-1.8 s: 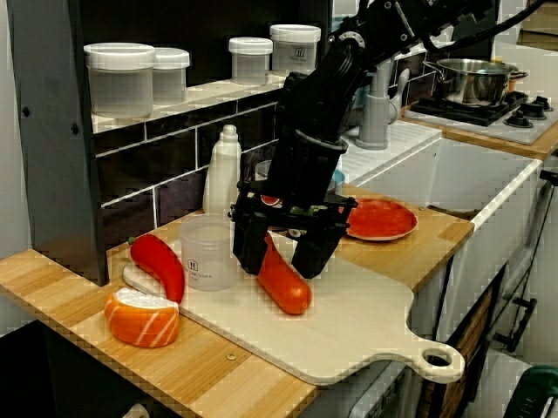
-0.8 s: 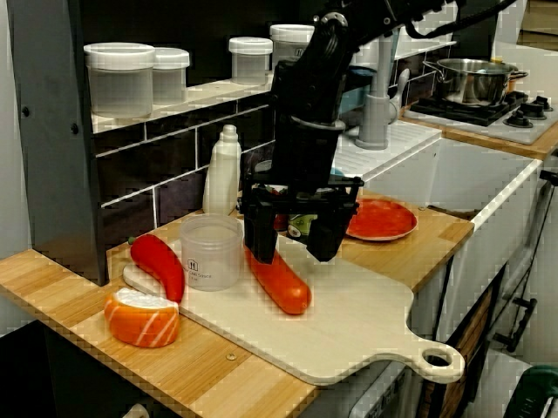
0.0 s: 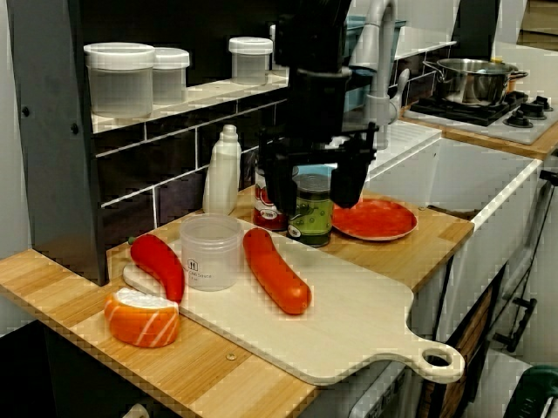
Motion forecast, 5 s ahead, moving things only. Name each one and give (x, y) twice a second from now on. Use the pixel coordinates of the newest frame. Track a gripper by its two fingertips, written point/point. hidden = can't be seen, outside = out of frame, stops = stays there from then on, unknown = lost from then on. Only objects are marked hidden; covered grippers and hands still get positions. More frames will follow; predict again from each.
black robot gripper: (287, 212)/(344, 206) (308, 169)/(367, 163) (341, 152)/(400, 149) (376, 141)/(437, 143) (413, 140)/(468, 147) (419, 136)/(467, 145) (405, 127)/(446, 138) (388, 121)/(424, 132) (362, 126)/(401, 137) (337, 131)/(377, 142) (311, 136)/(353, 146)

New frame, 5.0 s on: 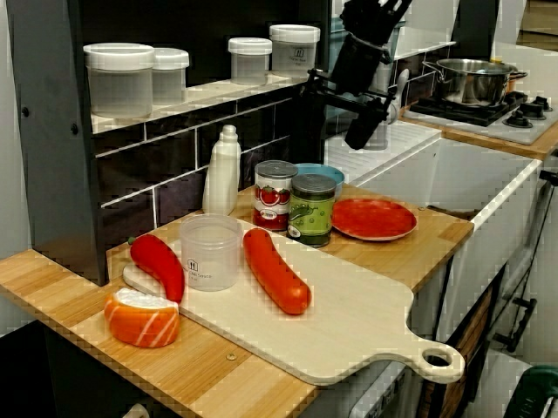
black robot gripper: (311, 136)/(353, 146) (314, 147)/(355, 158) (317, 158)/(357, 169) (318, 166)/(358, 178) (318, 172)/(357, 185) (327, 185)/(366, 198) (328, 185)/(367, 197) (329, 184)/(369, 196) (329, 182)/(369, 192) (329, 179)/(369, 187) (324, 170)/(364, 178)

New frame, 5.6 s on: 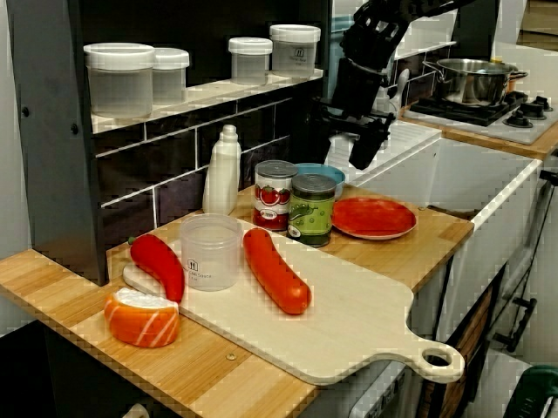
blue bowl: (314, 182) (314, 182) (314, 182) (314, 182) (319, 182) (323, 182) (322, 178) (320, 174) (332, 169) (364, 161) (396, 153)
red plate: (371, 218) (371, 218) (371, 218) (371, 218) (375, 220) (379, 222) (384, 224) (388, 226) stops
black robot gripper: (318, 160)/(357, 167) (317, 165)/(354, 172) (318, 170)/(354, 179) (322, 179)/(358, 189) (333, 185)/(356, 196) (343, 190)/(353, 200) (341, 184)/(352, 193) (339, 179)/(352, 185) (351, 173)/(365, 179) (384, 167)/(398, 174) (417, 160)/(431, 168)

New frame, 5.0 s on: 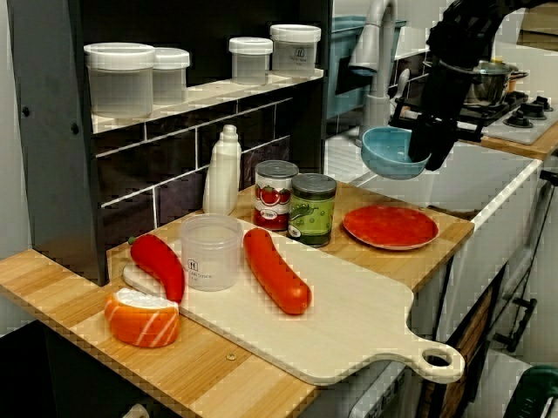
blue bowl: (396, 153) (425, 156) (438, 151) (446, 144) (452, 140) hidden hidden hidden hidden hidden hidden
black robot gripper: (417, 160)/(431, 168) (446, 163)/(459, 172) (459, 158)/(471, 167) (467, 150)/(479, 160) (467, 149)/(481, 158) (453, 159)/(473, 166) (439, 169)/(465, 174) (431, 180)/(470, 188) (421, 176)/(461, 184) (412, 172)/(452, 179) (405, 172)/(446, 180)

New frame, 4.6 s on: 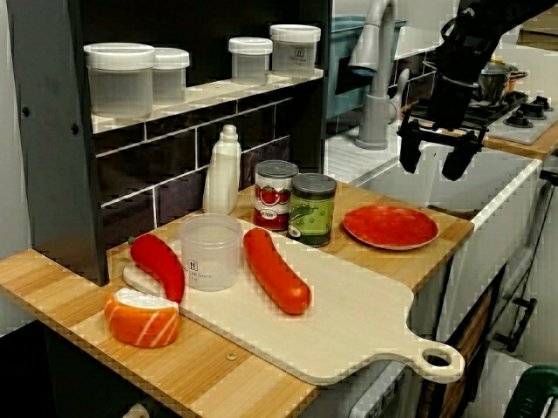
black robot gripper: (410, 171)/(450, 179) (403, 173)/(445, 180) (390, 161)/(432, 168) (374, 162)/(417, 168) (359, 162)/(402, 169) (345, 163)/(387, 169) (332, 161)/(375, 169) (316, 150)/(361, 156) (298, 144)/(345, 151) (279, 148)/(327, 155) (259, 153)/(309, 159)

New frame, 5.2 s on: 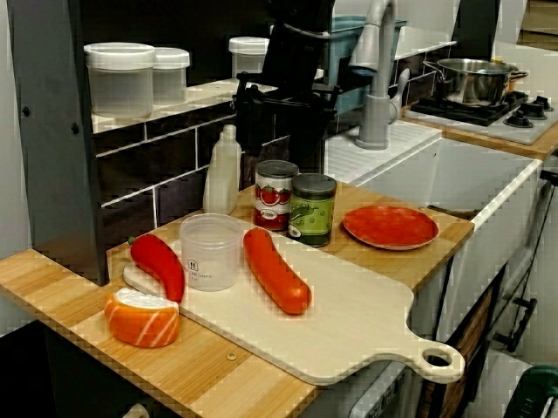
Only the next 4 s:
black robot gripper: (251, 154)/(302, 161) (248, 156)/(299, 162) (245, 157)/(297, 163) (244, 158)/(295, 164) (243, 160)/(294, 165) (242, 162)/(293, 167) (237, 167)/(289, 172) (233, 172)/(284, 176) (228, 177)/(280, 180)

